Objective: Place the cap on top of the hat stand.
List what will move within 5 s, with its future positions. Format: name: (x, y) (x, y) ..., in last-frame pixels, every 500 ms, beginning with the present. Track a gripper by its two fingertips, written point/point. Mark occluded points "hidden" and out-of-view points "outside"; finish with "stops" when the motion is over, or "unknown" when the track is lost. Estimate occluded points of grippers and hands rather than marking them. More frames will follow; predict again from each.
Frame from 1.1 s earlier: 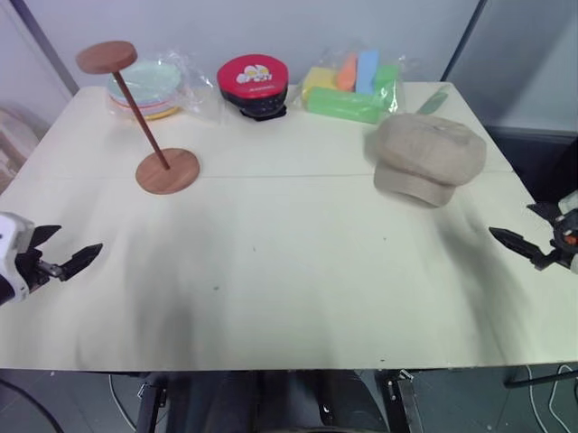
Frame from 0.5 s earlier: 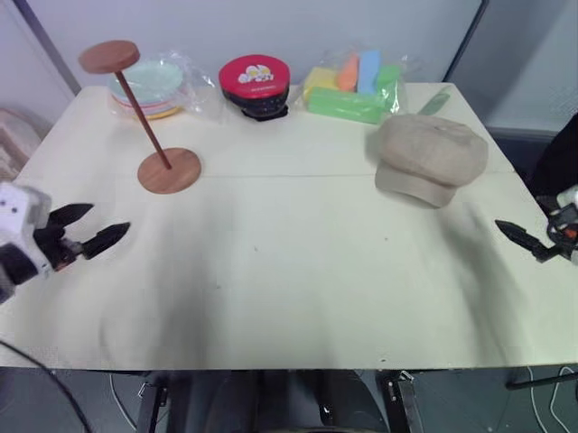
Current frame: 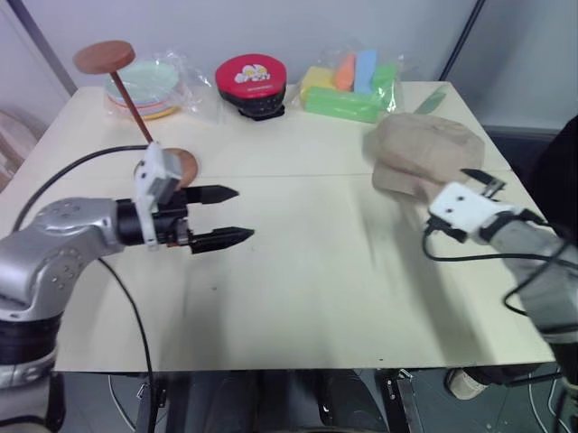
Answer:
beige newsboy cap: (428, 158) (428, 158) (416, 152) (403, 78) (127, 8) (91, 28) (95, 64) (95, 88) (102, 96) (114, 97) (117, 97)
left gripper: (239, 193)/(255, 232) (259, 189)/(273, 226) (256, 185)/(270, 221) (178, 139)/(208, 165) (0, 164)/(55, 167) (0, 170)/(24, 167) (0, 165)/(30, 169) (43, 152)/(89, 172) (126, 151)/(161, 190) (148, 162)/(160, 213) (149, 145)/(152, 194)
right gripper: (460, 170)/(435, 204) (416, 161)/(406, 191) (399, 174)/(397, 181) (399, 93)/(397, 101) (172, 10)/(173, 21) (119, 40)/(120, 52) (114, 75)/(116, 100) (121, 90)/(128, 137) (182, 111)/(191, 160) (270, 112)/(264, 154) (334, 99)/(316, 134)

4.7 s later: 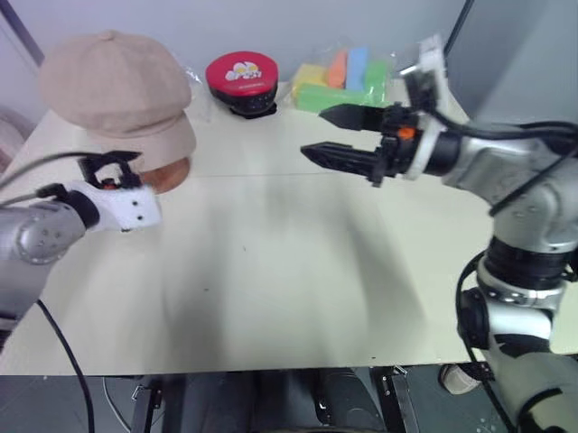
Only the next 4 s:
beige newsboy cap: (118, 97) (116, 97) (116, 97) (109, 88) (104, 90) (99, 93) (94, 93) (107, 94) (118, 95)
left gripper: (143, 152)/(146, 204) (154, 140)/(155, 187) (166, 139)/(163, 171) (154, 128)/(154, 138) (132, 131)/(129, 144) (110, 135)/(105, 150) (85, 145)/(98, 168) (66, 164)/(102, 189) (26, 183)/(79, 200)
right gripper: (318, 114)/(300, 149) (344, 89)/(327, 124) (351, 100)/(336, 145) (352, 98)/(335, 143) (358, 102)/(340, 144) (365, 106)/(346, 146) (373, 109)/(355, 146) (384, 110)/(367, 145) (395, 109)/(380, 143)

